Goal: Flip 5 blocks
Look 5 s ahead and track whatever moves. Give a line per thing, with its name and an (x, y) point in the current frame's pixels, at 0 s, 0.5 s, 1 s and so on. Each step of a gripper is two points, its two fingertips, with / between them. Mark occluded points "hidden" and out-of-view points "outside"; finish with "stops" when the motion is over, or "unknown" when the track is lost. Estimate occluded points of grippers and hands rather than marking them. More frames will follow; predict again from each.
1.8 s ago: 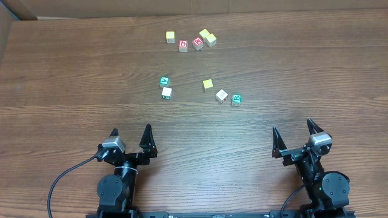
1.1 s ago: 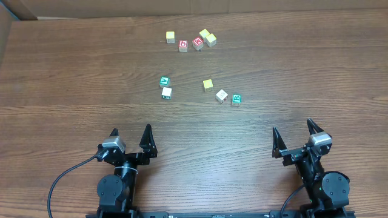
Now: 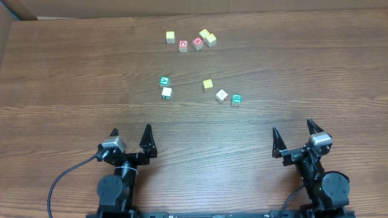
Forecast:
robot's left gripper: (118, 130)/(146, 126) (118, 130)/(146, 126) (118, 130)/(146, 126) (118, 130)/(146, 126) (118, 130)/(146, 126) (118, 130)/(146, 126) (122, 129)/(150, 128) (100, 129)/(136, 126) (104, 91)/(141, 86) (137, 80)/(138, 80) (105, 84)/(135, 71)
robot's right gripper: (275, 128)/(307, 120) (275, 128)/(307, 120) (275, 128)/(307, 120) (275, 128)/(307, 120) (275, 128)/(307, 120) (275, 128)/(307, 120) (275, 128)/(306, 121) (291, 122)/(327, 114) (289, 79)/(328, 75) (253, 78)/(265, 80) (232, 91)/(249, 92)

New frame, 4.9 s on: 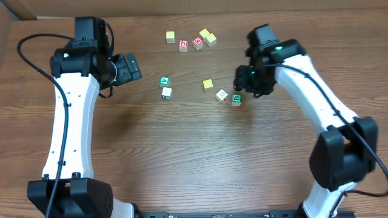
green letter B block: (236, 101) (238, 101) (240, 102) (224, 113) hidden hidden (198, 119) hidden hidden hidden hidden
robot's right gripper: (236, 88)/(252, 89) (232, 98)/(247, 99) (238, 102)/(246, 102) (226, 102)/(234, 102) (201, 119)/(209, 119) (195, 121)/(218, 120) (193, 112)/(214, 112) (193, 118)/(209, 118) (200, 119)/(208, 119) (198, 122)/(213, 121) (202, 92)/(221, 92)

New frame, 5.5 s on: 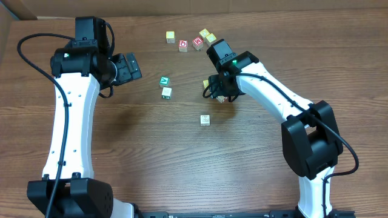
white picture block: (222, 96) (222, 96) (222, 96) (222, 96) hidden hidden hidden hidden hidden (223, 100) (218, 119)
robot's right gripper: (215, 92)/(233, 89) (216, 96)/(232, 95) (218, 93)/(230, 98) (216, 93)/(228, 99) (216, 92)/(227, 98) (219, 95)/(228, 99) (222, 100)/(231, 102) (218, 99)/(232, 101) (225, 99)/(229, 99) (223, 99)/(228, 99) (218, 117)/(223, 117)

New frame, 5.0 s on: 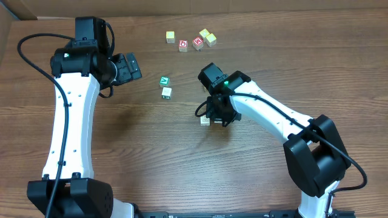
robot's right gripper: (218, 117)/(223, 117) (216, 116)/(222, 116) (214, 119)/(227, 120) (216, 115)/(231, 116) (230, 122)/(230, 122) (225, 123)/(225, 123) (221, 118)/(222, 119) (220, 117)/(222, 118) (219, 104)/(224, 104) (208, 87)/(222, 85) (204, 84)/(217, 81)

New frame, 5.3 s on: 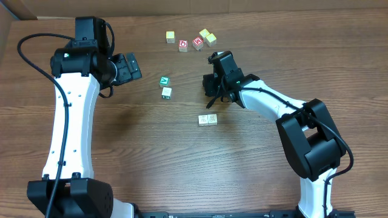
robot's right gripper: (204, 84)/(217, 81) (200, 85)/(213, 82) (204, 83)/(217, 80) (205, 84)/(216, 81) (208, 83)/(215, 81) (181, 95)/(188, 93) (177, 120)/(184, 118) (180, 123)/(187, 121) (173, 122)/(188, 117) (169, 123)/(169, 123) (178, 128)/(178, 128)

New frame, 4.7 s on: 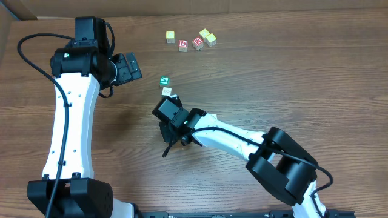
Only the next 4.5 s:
robot's right gripper: (172, 129)/(172, 129) (179, 127)/(179, 127) (172, 121)/(172, 121) (175, 121)/(175, 121) (173, 124)/(174, 124) (181, 124)/(181, 124) (184, 123)/(184, 123) (187, 122)/(187, 122) (188, 121)/(188, 121) (190, 119)/(190, 119)

